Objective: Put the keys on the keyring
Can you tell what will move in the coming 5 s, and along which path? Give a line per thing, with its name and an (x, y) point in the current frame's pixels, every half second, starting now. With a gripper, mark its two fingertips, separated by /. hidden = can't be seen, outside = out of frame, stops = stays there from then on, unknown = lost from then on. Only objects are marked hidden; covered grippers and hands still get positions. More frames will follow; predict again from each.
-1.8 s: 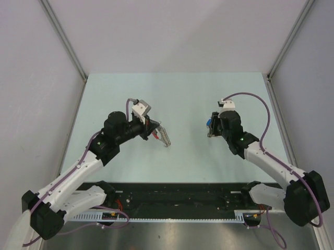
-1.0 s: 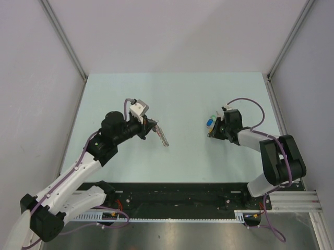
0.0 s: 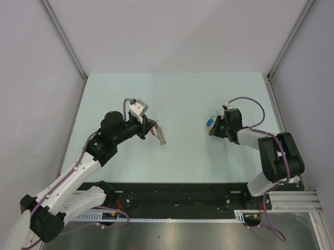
key with yellow tag: (210, 132) (211, 132) (210, 132) (211, 132) (215, 131) (209, 137) (193, 149) (187, 153) (187, 151) hidden hidden
robot's right gripper: (211, 131)/(212, 132) (210, 127)/(212, 127) (209, 128)/(211, 129) (210, 129)/(210, 129) (224, 120)/(224, 120) (211, 135)/(211, 135) (191, 149)/(191, 149) (186, 149)/(190, 150) (189, 150)/(196, 150) (178, 154)/(185, 153) (174, 146)/(181, 144)

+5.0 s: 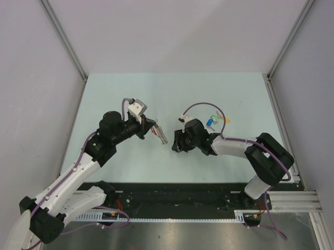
key with yellow tag: hidden (185, 148) (185, 148) hidden hidden (180, 151) hidden hidden (177, 153) stops
robot's right gripper: (173, 148)/(180, 146) (185, 140)/(192, 138) (182, 143)/(189, 141) (177, 149)/(183, 147) (177, 154)/(183, 152) (177, 155)/(184, 153) (171, 158)/(178, 155) (181, 144)/(185, 140) (181, 149)/(184, 146) (181, 149)/(182, 148) (180, 149)/(181, 148)

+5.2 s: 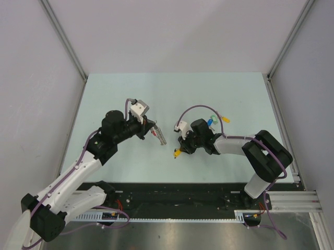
keyring with chain and red tag: (159, 134) (159, 134) (159, 134) (159, 134) (160, 135) (163, 141) (165, 146) (165, 145) (166, 147) (166, 150) (166, 151)
key with yellow tag: (177, 153) (176, 153) (176, 153) (177, 153) (180, 147) (183, 139) (183, 139) (179, 134) (175, 141) (174, 143) (173, 145)
robot's left gripper: (155, 123)/(155, 123) (154, 123)/(154, 123) (154, 123)/(154, 123) (155, 123)/(155, 123) (155, 124)/(155, 124) (161, 130)/(161, 130) (164, 136)/(164, 136) (165, 136)/(165, 136) (164, 137)/(164, 137) (165, 141)/(165, 141) (165, 143)/(165, 143)
robot's right gripper: (180, 150)/(181, 148) (179, 150)/(181, 147) (179, 149)/(180, 146) (179, 149)/(180, 147) (180, 144)/(180, 144) (186, 131)/(186, 131) (184, 136)/(184, 136) (179, 132)/(179, 132) (178, 135)/(178, 135) (174, 139)/(174, 139) (173, 141)/(173, 141)

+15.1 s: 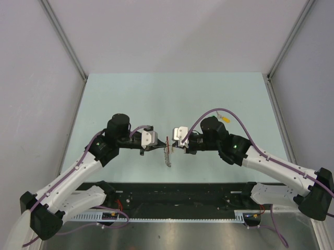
key with yellow tag: (172, 149) (172, 150) (172, 150) (172, 150) (173, 151) (173, 150) (172, 148) (172, 147) (170, 144) (171, 142) (173, 142)
robot's left gripper: (167, 146)/(167, 146) (167, 146)/(167, 146) (167, 146)/(167, 146) (167, 147)/(167, 147) (168, 148)/(168, 148) (169, 148)/(169, 148) (169, 144)/(169, 144) (169, 142)/(169, 142) (169, 137)/(169, 137) stops
robot's right gripper: (172, 145)/(172, 145) (172, 145)/(172, 145) (172, 146)/(172, 146) (172, 147)/(172, 147) (173, 147)/(173, 147) (171, 146)/(171, 146) (171, 144)/(171, 144) (171, 142)/(171, 142) (170, 138)/(170, 138) stops

